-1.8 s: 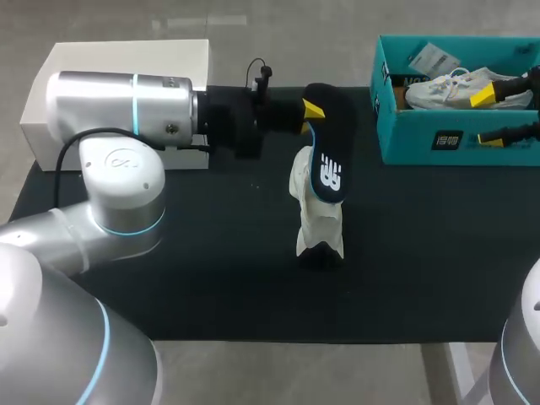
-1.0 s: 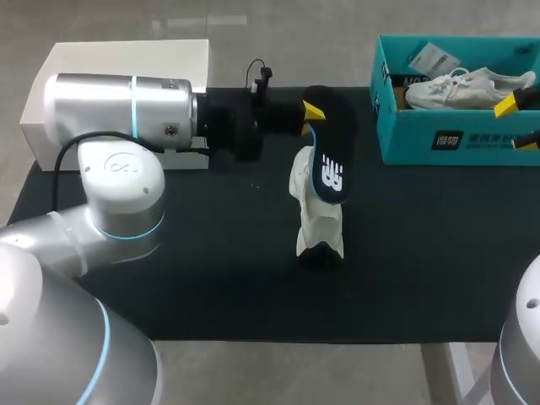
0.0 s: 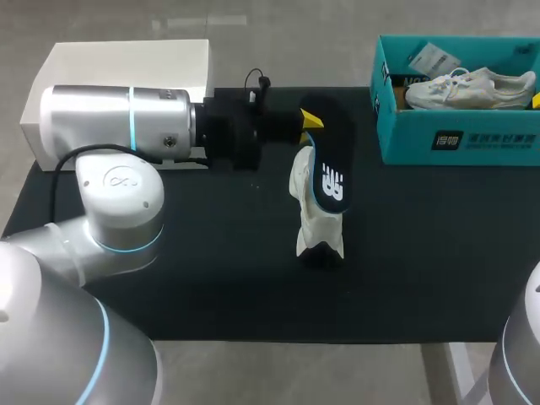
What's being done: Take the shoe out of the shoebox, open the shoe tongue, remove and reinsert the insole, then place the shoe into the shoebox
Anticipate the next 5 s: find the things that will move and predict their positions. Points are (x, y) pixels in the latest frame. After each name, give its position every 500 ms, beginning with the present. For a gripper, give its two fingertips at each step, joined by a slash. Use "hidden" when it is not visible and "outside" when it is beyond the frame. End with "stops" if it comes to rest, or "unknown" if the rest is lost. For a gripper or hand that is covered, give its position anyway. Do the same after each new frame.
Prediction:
black insole with blue edge: (329, 153) (324, 181) (316, 178) (322, 197) (328, 208) (331, 211) (327, 207) stops
left gripper: (323, 127)/(320, 133) (318, 159)/(315, 165) (309, 159)/(306, 165) (319, 182)/(315, 190) (328, 197)/(324, 205) (329, 203)/(326, 211) (322, 200)/(320, 207) (320, 197)/(317, 205) stops

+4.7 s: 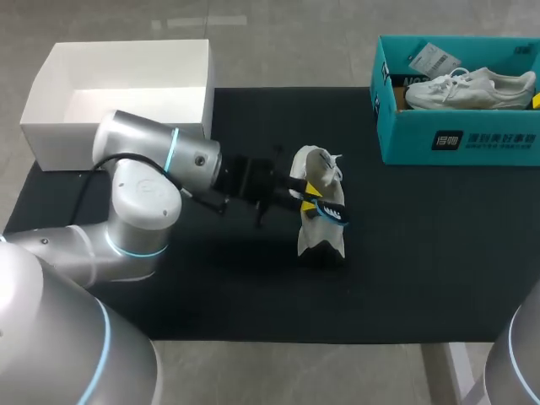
left gripper: (322, 197)/(317, 207) (323, 193)/(319, 205) (324, 189)/(320, 203) (324, 189)/(320, 206) (324, 194)/(319, 212) (320, 195)/(318, 206) (320, 189)/(318, 207) (326, 185)/(321, 213) (323, 198)/(319, 210) (320, 199)/(316, 210) (326, 188)/(316, 213)

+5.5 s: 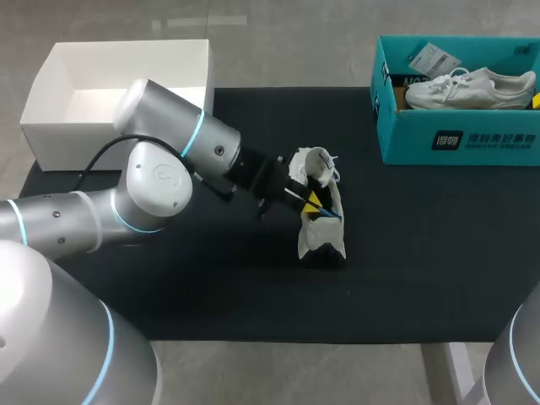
left gripper: (321, 206)/(319, 212) (323, 211)/(321, 216) (324, 190)/(318, 198) (324, 170)/(315, 180) (319, 190)/(314, 192) (319, 204)/(315, 204) (317, 222)/(313, 222) (321, 238)/(316, 238) stops

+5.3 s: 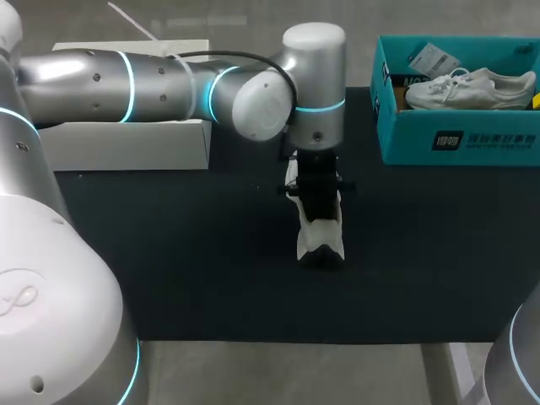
left gripper: (321, 237)/(316, 237) (323, 219)/(318, 219) (329, 201)/(313, 202) (340, 195)/(300, 198) (345, 179)/(299, 182) (336, 178)/(305, 180) (325, 185)/(311, 186) (321, 191)/(317, 192) (326, 185)/(322, 186) (322, 185)/(318, 189) (319, 188)/(318, 207)

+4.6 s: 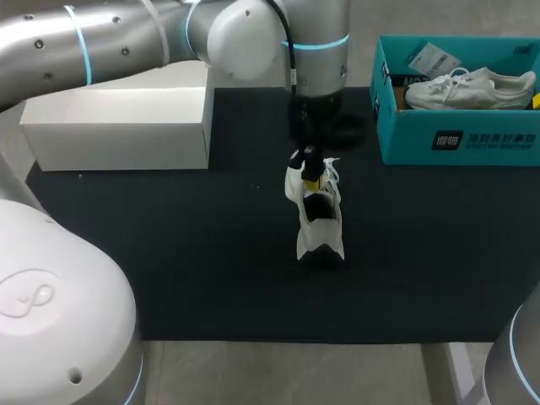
white sneaker with black heel: (316, 208) (316, 208) (316, 208) (316, 208) (316, 208) (315, 207) (309, 204) (305, 186) (303, 145) (302, 124) (301, 117)
left gripper: (321, 186)/(316, 191) (319, 189)/(318, 211) (325, 202)/(325, 234) (321, 219)/(321, 251) (321, 227)/(321, 260) (320, 235)/(321, 266) (318, 242)/(318, 259) (313, 231)/(313, 240) (304, 193)/(304, 202) (299, 174)/(299, 184) (298, 168)/(298, 178)

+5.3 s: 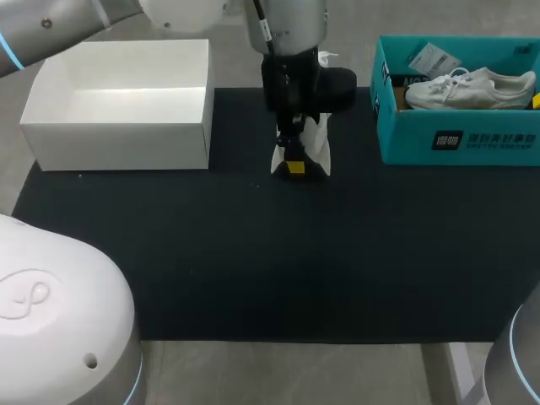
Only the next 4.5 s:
white sneaker with black heel: (301, 113) (283, 96) (265, 79) (226, 58) (176, 47) (144, 46) (128, 50) (100, 45) (64, 38) (49, 38)
left gripper: (297, 165)/(297, 174) (277, 145)/(277, 154) (257, 125)/(256, 134) (214, 102)/(213, 110) (163, 87)/(160, 94) (130, 85)/(127, 91) (113, 88)/(110, 95) (83, 82)/(79, 89) (43, 73)/(39, 79) (25, 72)/(21, 77)

